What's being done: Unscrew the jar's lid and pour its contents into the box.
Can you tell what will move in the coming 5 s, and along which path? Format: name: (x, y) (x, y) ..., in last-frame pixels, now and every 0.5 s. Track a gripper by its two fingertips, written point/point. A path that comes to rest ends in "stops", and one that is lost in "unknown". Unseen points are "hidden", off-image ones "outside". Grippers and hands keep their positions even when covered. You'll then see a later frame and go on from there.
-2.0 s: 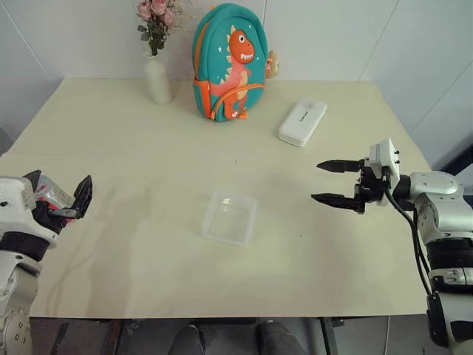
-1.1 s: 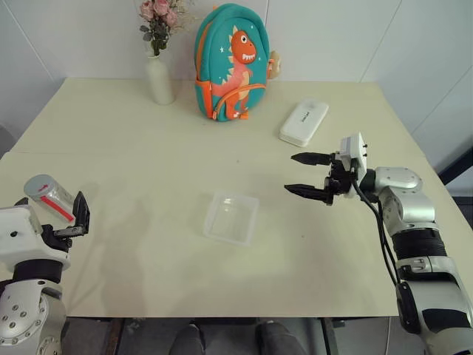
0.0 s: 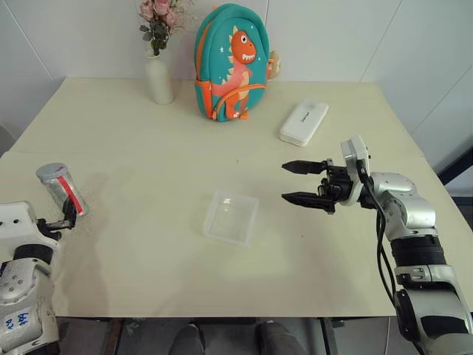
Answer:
silver jar with red stripe: (63, 191) (67, 195) (67, 195) (67, 195) (69, 194) (71, 194) (72, 193) (67, 195) (67, 195) (65, 195) (69, 180)
gray lid with red mark: (52, 172) (52, 181) (52, 183) (53, 182) (55, 180) (57, 179) (57, 179) (51, 181) (51, 181) (49, 181) (52, 165)
left gripper: (18, 205)/(69, 197) (16, 214)/(66, 204) (38, 213)/(85, 201) (54, 210)/(98, 194) (59, 207)/(99, 187) (52, 204)/(90, 183) (44, 200)/(81, 178) (47, 202)/(82, 182) (46, 199)/(78, 178) (50, 197)/(72, 183) (52, 185)/(76, 170)

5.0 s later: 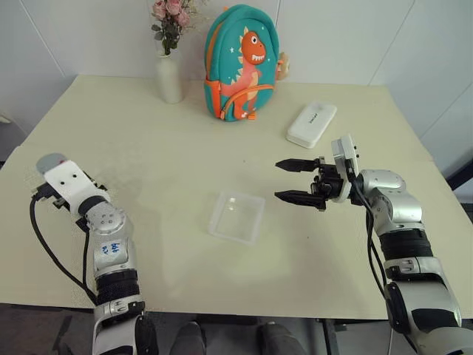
silver jar with red stripe: (69, 180) (134, 149) (174, 169) (203, 182) (222, 181) (227, 177) (229, 174) (230, 175) (232, 178) (236, 186) (234, 182)
gray lid with red mark: (52, 165) (121, 129) (168, 148) (201, 162) (220, 163) (226, 157) (229, 153) (230, 154) (232, 156) (237, 166) (234, 162)
left gripper: (52, 185)/(76, 170) (113, 143)/(145, 138) (169, 157)/(188, 167) (205, 167)/(217, 185) (224, 166)/(234, 185) (229, 162)/(238, 181) (232, 158)/(241, 178) (233, 159)/(242, 179) (234, 161)/(243, 182) (239, 169)/(244, 195) (236, 165)/(242, 190)
right gripper: (275, 164)/(274, 194) (279, 168)/(276, 200) (279, 147)/(266, 182) (268, 132)/(247, 165) (246, 128)/(220, 158) (235, 132)/(207, 161) (236, 135)/(207, 160) (235, 135)/(209, 156) (228, 140)/(210, 160) (225, 149)/(217, 177) (217, 144)/(205, 187)

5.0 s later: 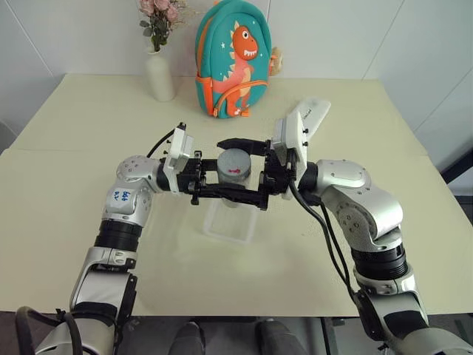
left gripper: (236, 165)/(242, 190) (239, 166)/(244, 190) (239, 169)/(246, 192) (234, 167)/(243, 189) (231, 166)/(240, 189) (238, 166)/(247, 190) (242, 166)/(251, 190) (242, 166)/(251, 190) (239, 170)/(248, 192) (239, 170)/(248, 192) (244, 171)/(252, 195)
right gripper: (217, 144)/(205, 187) (211, 137)/(197, 179) (216, 132)/(202, 169) (228, 141)/(217, 176) (247, 148)/(236, 186) (226, 139)/(214, 177) (218, 135)/(207, 171) (221, 135)/(210, 171) (242, 143)/(231, 180) (258, 152)/(245, 186) (231, 140)/(218, 175)

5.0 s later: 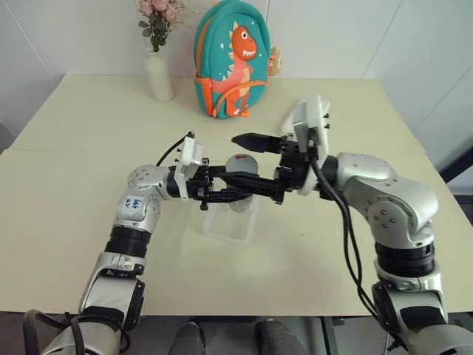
right gripper: (231, 140)/(218, 175) (228, 142)/(215, 178) (234, 141)/(221, 177) (240, 142)/(225, 177) (248, 143)/(234, 178) (254, 146)/(240, 180) (271, 148)/(256, 180) (264, 147)/(251, 181) (245, 143)/(230, 177) (234, 140)/(220, 174) (234, 141)/(220, 175)

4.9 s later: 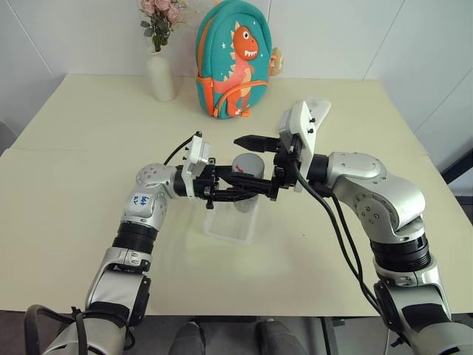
silver jar with red stripe: (247, 186) (247, 186) (247, 186) (247, 186) (246, 190) (246, 200) (248, 198) (239, 166) (212, 142) (200, 141) (211, 145)
gray lid with red mark: (248, 165) (248, 165) (248, 165) (248, 164) (249, 156) (251, 138) (258, 128) (301, 137) (324, 190) (327, 222) (327, 224)
clear plastic box: (232, 218) (232, 218) (232, 218) (232, 218) (232, 218) (233, 218) (239, 216) (243, 215) stops
left gripper: (250, 170)/(258, 193) (250, 170)/(258, 193) (250, 170)/(258, 193) (250, 170)/(258, 192) (250, 175)/(258, 196) (250, 186)/(257, 207) (252, 185)/(260, 206) (241, 152)/(252, 175) (212, 130)/(226, 151) (202, 129)/(213, 149) (217, 132)/(219, 158)
right gripper: (234, 141)/(220, 175) (235, 142)/(220, 176) (237, 144)/(223, 178) (235, 147)/(226, 175) (234, 141)/(227, 167) (234, 122)/(226, 150) (241, 112)/(232, 140) (289, 123)/(276, 145) (318, 178)/(302, 192) (326, 209)/(309, 218) (332, 210)/(312, 229)

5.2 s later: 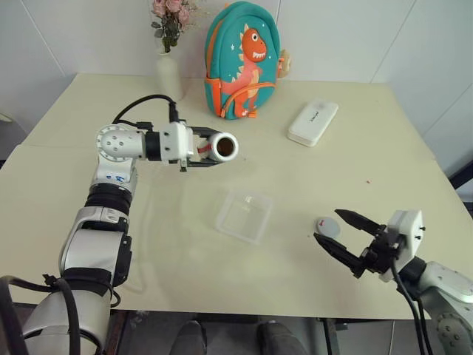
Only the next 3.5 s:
silver jar with red stripe: (215, 147) (239, 161) (254, 163) (249, 149) (226, 134) (199, 158) (195, 174) (193, 177)
left gripper: (223, 134)/(222, 162) (248, 153)/(249, 167) (259, 161)/(267, 171) (253, 141)/(259, 160) (229, 116)/(234, 141) (197, 147)/(210, 159) (190, 160)/(210, 175) (184, 162)/(205, 183)
right gripper: (335, 210)/(313, 234) (333, 206)/(315, 233) (330, 199)/(312, 226) (326, 195)/(309, 222) (324, 194)/(309, 221) (321, 193)/(312, 225) (319, 191)/(310, 224) (317, 187)/(310, 219)

